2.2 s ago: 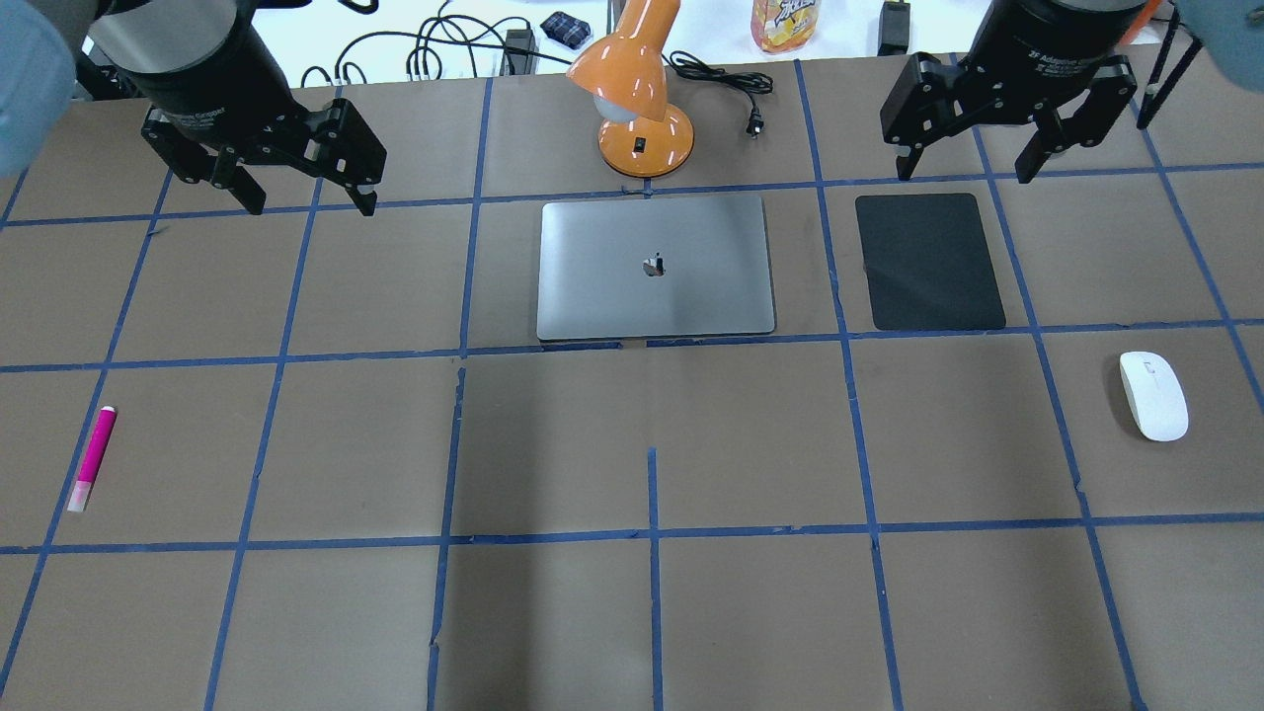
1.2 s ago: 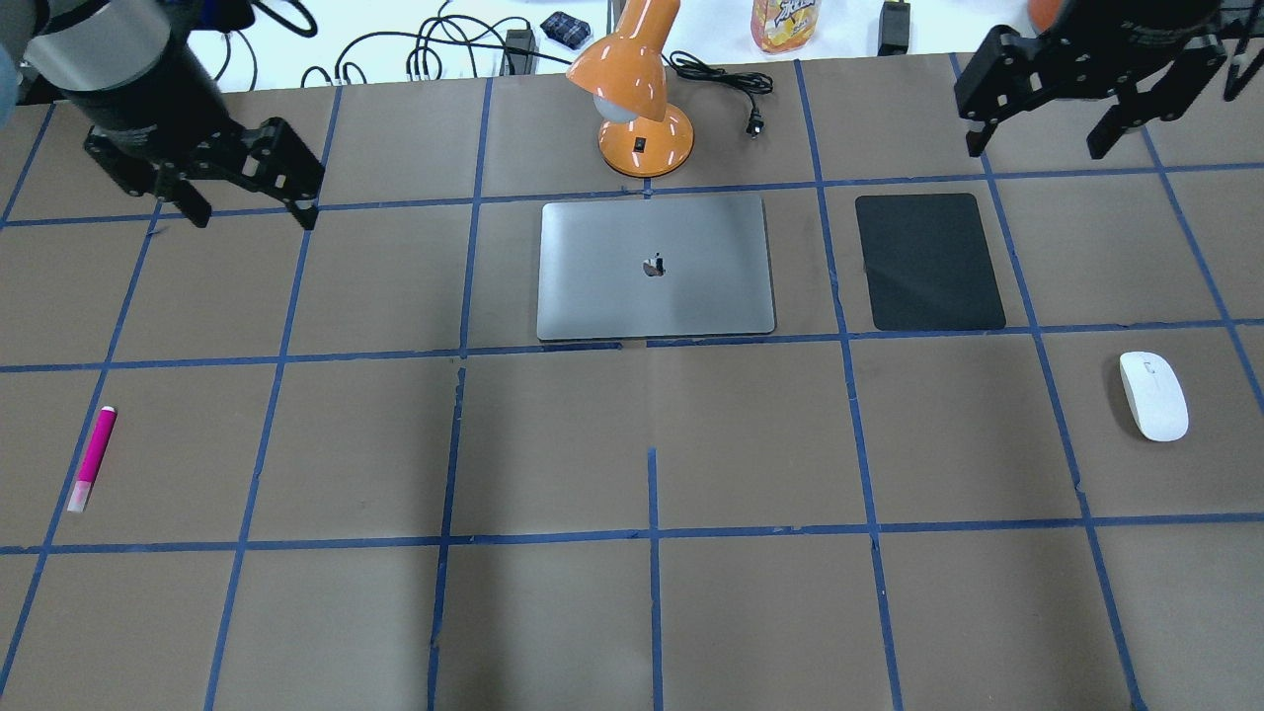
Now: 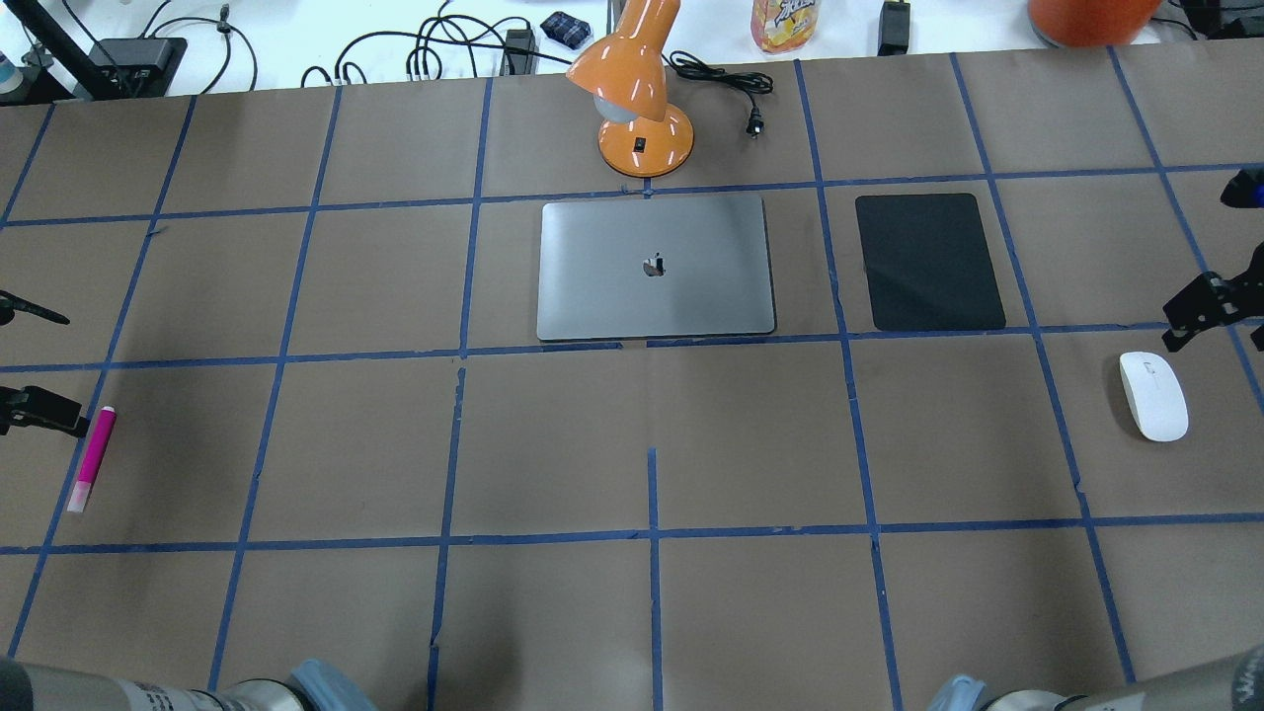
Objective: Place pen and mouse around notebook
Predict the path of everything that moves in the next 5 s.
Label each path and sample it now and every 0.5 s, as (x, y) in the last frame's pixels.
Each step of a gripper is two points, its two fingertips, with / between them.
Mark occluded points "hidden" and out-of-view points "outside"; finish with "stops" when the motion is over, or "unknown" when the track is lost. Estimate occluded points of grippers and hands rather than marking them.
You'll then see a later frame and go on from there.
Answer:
pink pen: (91, 458) (91, 458) (89, 459) (88, 460) (73, 462) (76, 450) (160, 428) (300, 409) (426, 413) (545, 409) (635, 405)
white computer mouse: (1153, 395) (1153, 395) (1157, 390) (1161, 384) (1136, 344) (1051, 280) (980, 254) (932, 253) stops
robot's left gripper: (21, 428)/(91, 430) (40, 449)/(109, 445) (58, 455)/(122, 450) (79, 457)/(123, 454) (86, 461)/(98, 460) (75, 450)/(89, 448) (156, 427)/(170, 421) (285, 412)/(299, 403) (458, 416)/(466, 404) (566, 418)/(570, 406) (637, 408)/(637, 396)
robot's right gripper: (1173, 342)/(1256, 341) (1135, 382)/(1209, 382) (1122, 391)/(1192, 391) (1130, 391)/(1177, 391) (1121, 343)/(1169, 340) (1006, 263)/(1052, 259) (926, 244)/(970, 244) (901, 248)/(944, 251) (905, 246)/(948, 248) (905, 250)/(950, 252) (903, 231)/(971, 233)

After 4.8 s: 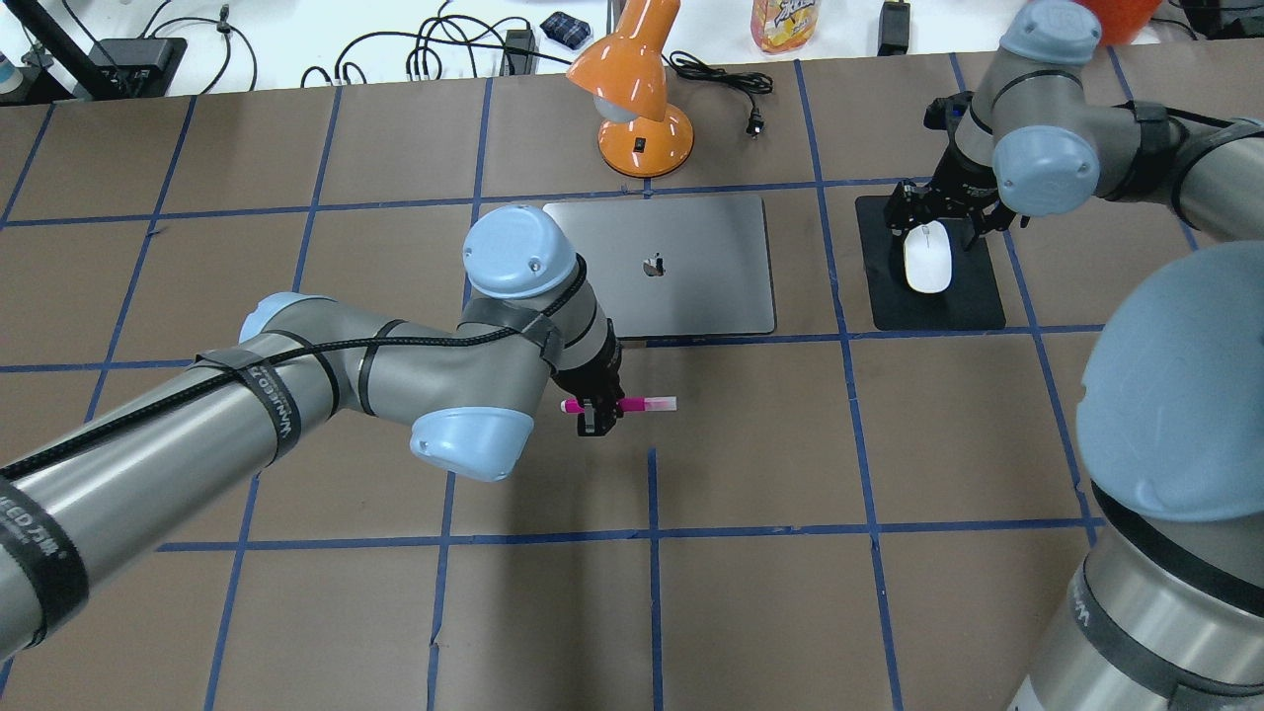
pink pen: (618, 405) (651, 406) (648, 415) stops
robot's left gripper: (613, 414)/(615, 401) (650, 413)/(650, 401) (646, 424)/(646, 411) (643, 441)/(644, 410) (605, 409)/(622, 340) (427, 355)/(485, 293) (272, 331)/(368, 298) (258, 294)/(360, 283) (232, 253)/(338, 248) (232, 242)/(337, 237) (232, 242)/(337, 238)
robot's right gripper: (902, 245)/(960, 246) (897, 201)/(972, 201) (877, 161)/(972, 160) (872, 191)/(980, 188) (877, 183)/(985, 179) (876, 165)/(984, 160) stops

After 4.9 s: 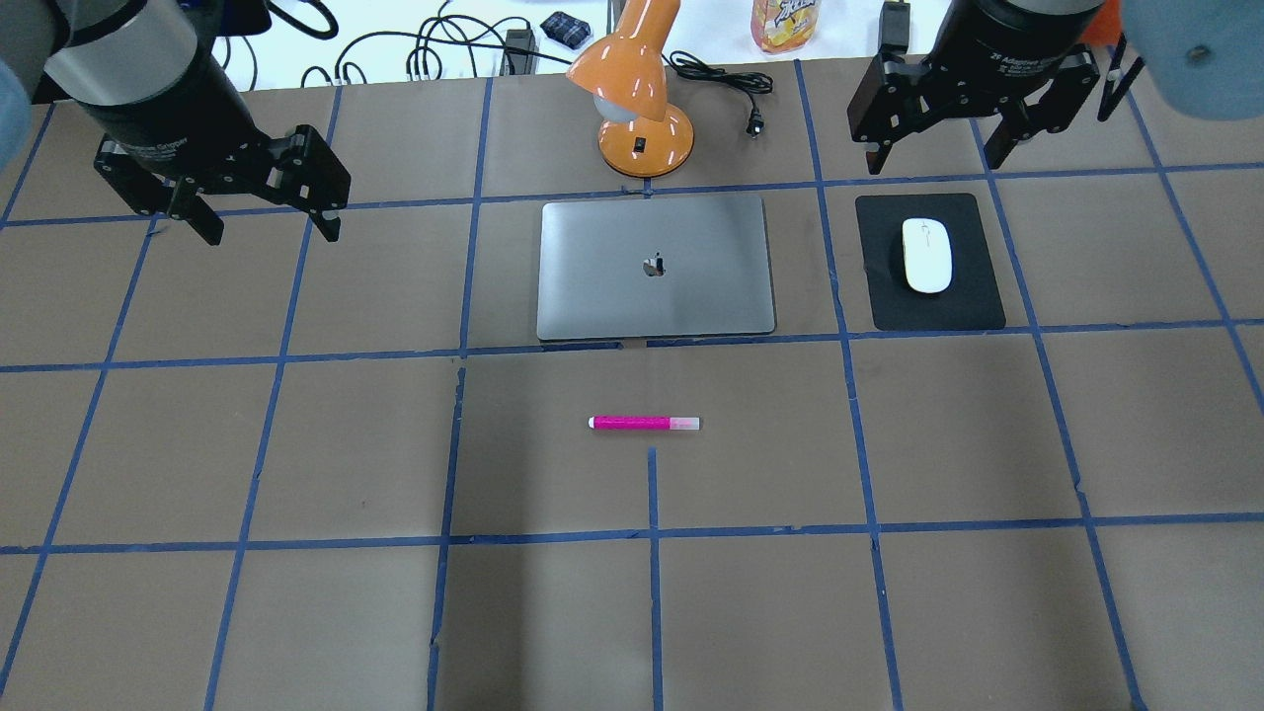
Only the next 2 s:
robot's left gripper: (232, 242)/(337, 238) (234, 243)/(339, 238) (248, 228)/(351, 225) (254, 218)/(359, 217) (249, 215)/(355, 214)

